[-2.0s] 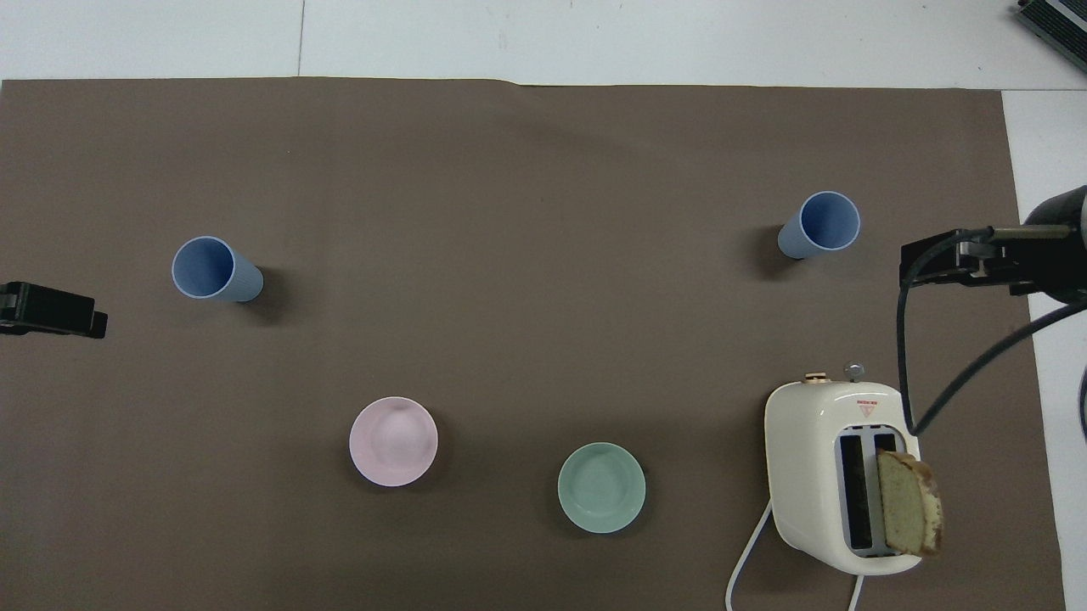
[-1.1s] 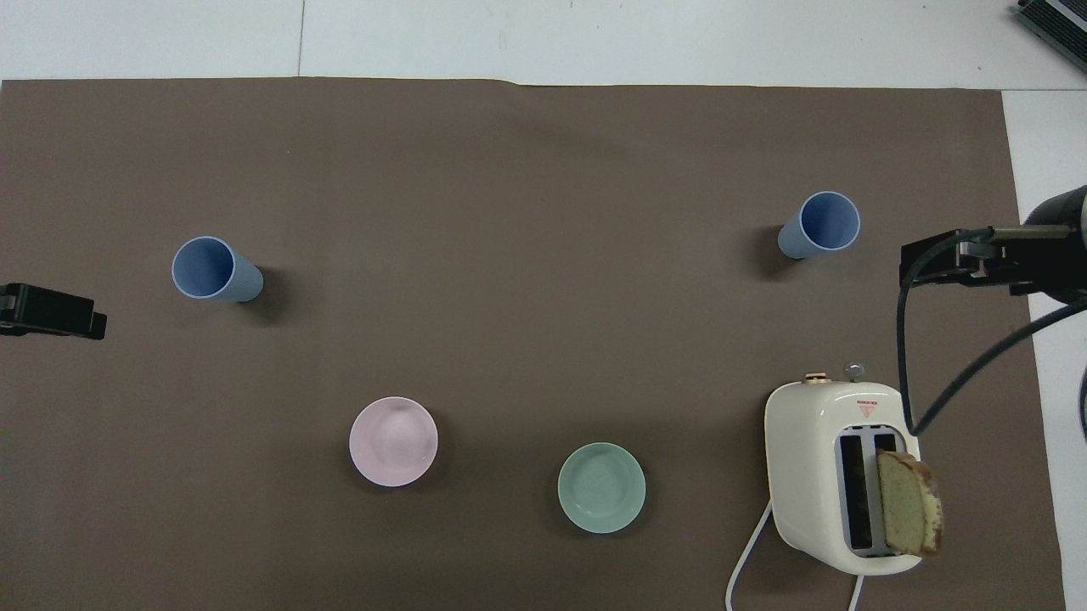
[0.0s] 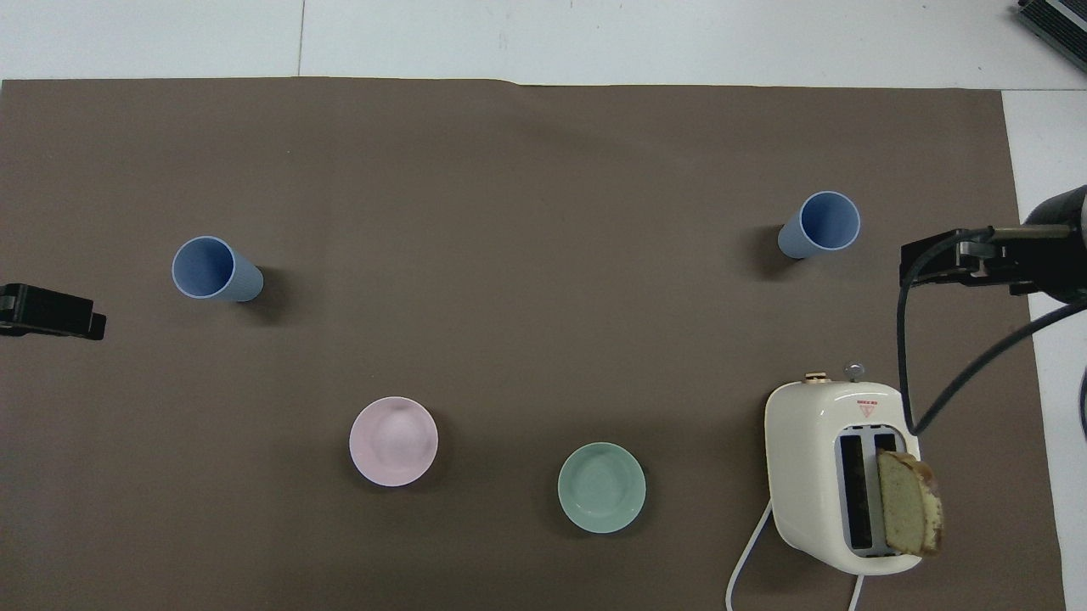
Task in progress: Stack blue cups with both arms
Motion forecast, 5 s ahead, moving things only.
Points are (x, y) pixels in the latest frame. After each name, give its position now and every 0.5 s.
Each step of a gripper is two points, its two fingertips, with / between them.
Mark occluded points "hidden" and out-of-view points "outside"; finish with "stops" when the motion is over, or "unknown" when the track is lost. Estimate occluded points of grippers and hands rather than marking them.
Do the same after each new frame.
blue cup: (216, 270) (216, 270) (216, 270) (216, 270) (216, 270) (216, 270) (210, 258) (270, 238) (402, 246) (489, 275) (497, 294)
robot's left gripper: (90, 326)/outside (95, 319)/outside (111, 291)/(26, 299) (157, 256)/(85, 271) (200, 272)/(137, 289) (200, 284)/(167, 293) (182, 275)/(178, 276) (230, 243)/(226, 245) (391, 257)/(387, 259) (470, 297)/(467, 298) (479, 310)/(476, 311)

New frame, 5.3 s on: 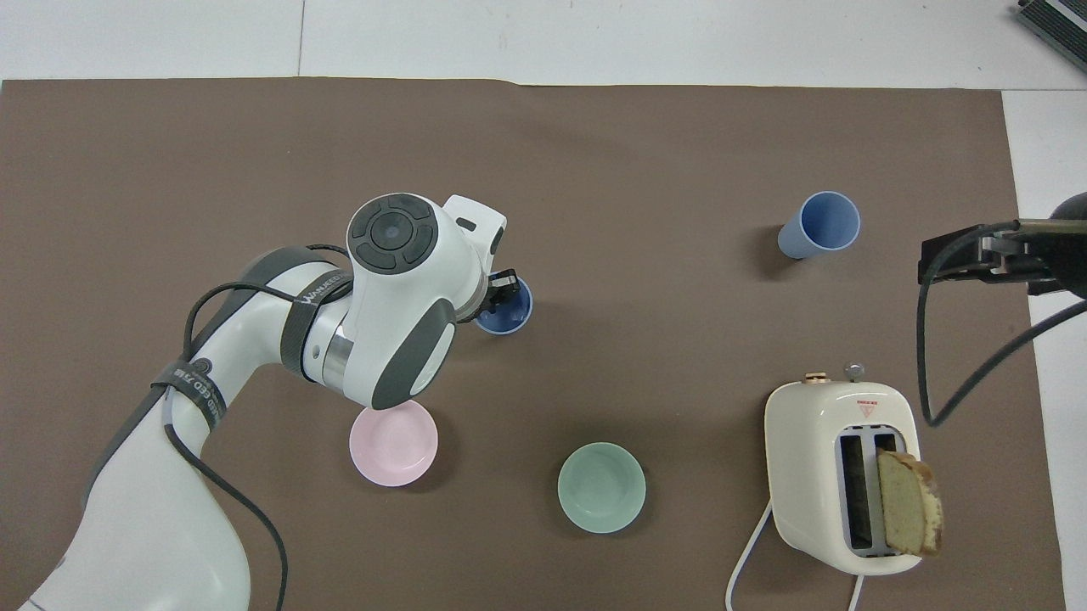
blue cup: (820, 226) (820, 226) (820, 226) (820, 226) (820, 226) (820, 226) (820, 226) (820, 226) (822, 224) (825, 217) (800, 212)
robot's left gripper: (488, 302)/(463, 312) (451, 257)/(388, 282) (294, 262)/(218, 277) (174, 286)/(91, 287) (75, 314)/outside (55, 326)/outside (75, 323)/outside (130, 327)/(31, 324) (113, 320)/(14, 320) stops
robot's right gripper: (1027, 280)/(924, 271) (1027, 280)/(924, 271) (1027, 280)/(924, 271) (1013, 253)/(916, 246) (955, 199)/(874, 196) (912, 199)/(844, 195) (886, 223)/(823, 218) (877, 230)/(822, 226) (861, 227)/(833, 226) (855, 215)/(851, 214) (831, 208)/(827, 208)

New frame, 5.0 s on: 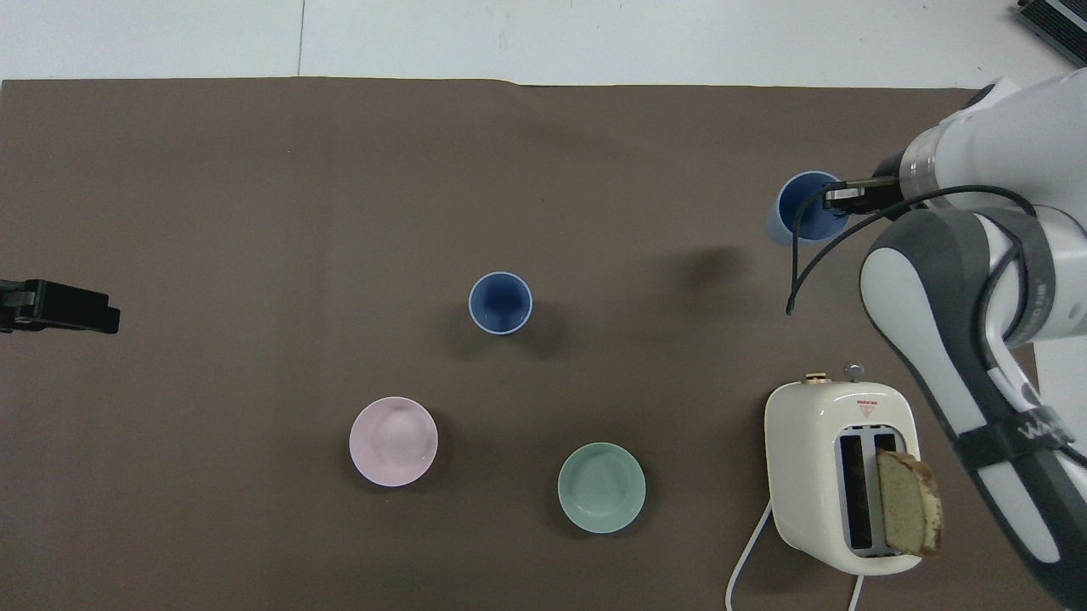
blue cup: (809, 209) (697, 241) (578, 262) (521, 274) (500, 286) (494, 293) stops
robot's right gripper: (838, 206)/(834, 206) (712, 245)/(707, 245) (583, 265)/(579, 265) (537, 280)/(534, 280) (534, 289)/(531, 289) (530, 295)/(526, 295) (534, 295)/(530, 295) (550, 293)/(514, 293) (660, 266)/(582, 255) (844, 257)/(759, 234) (936, 267)/(838, 254)

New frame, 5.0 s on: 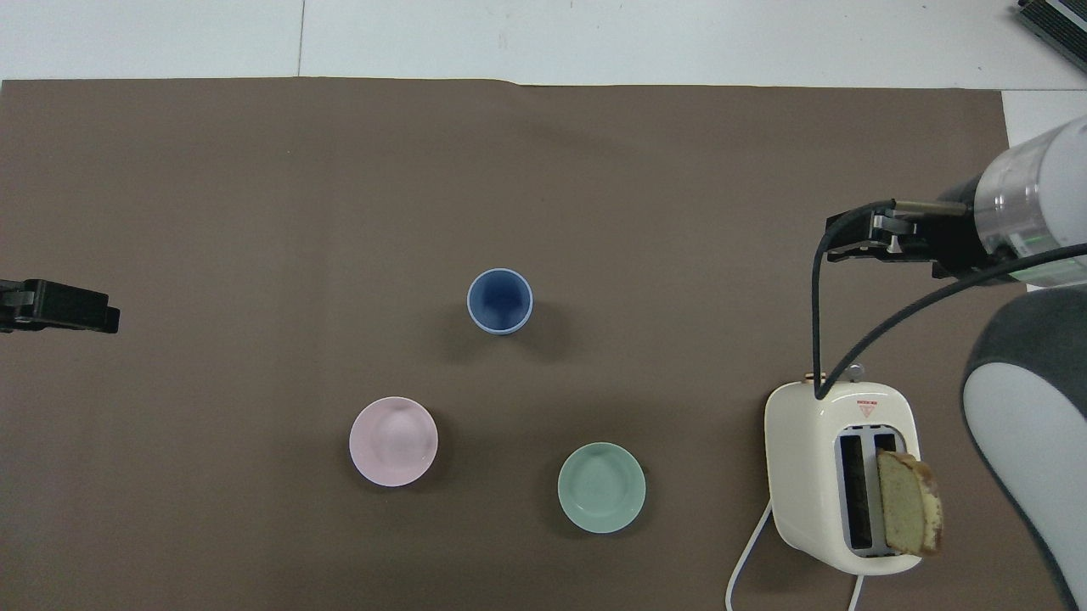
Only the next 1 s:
robot's right gripper: (932, 265)/(835, 251) (980, 288)/(881, 276) (999, 302)/(897, 292)

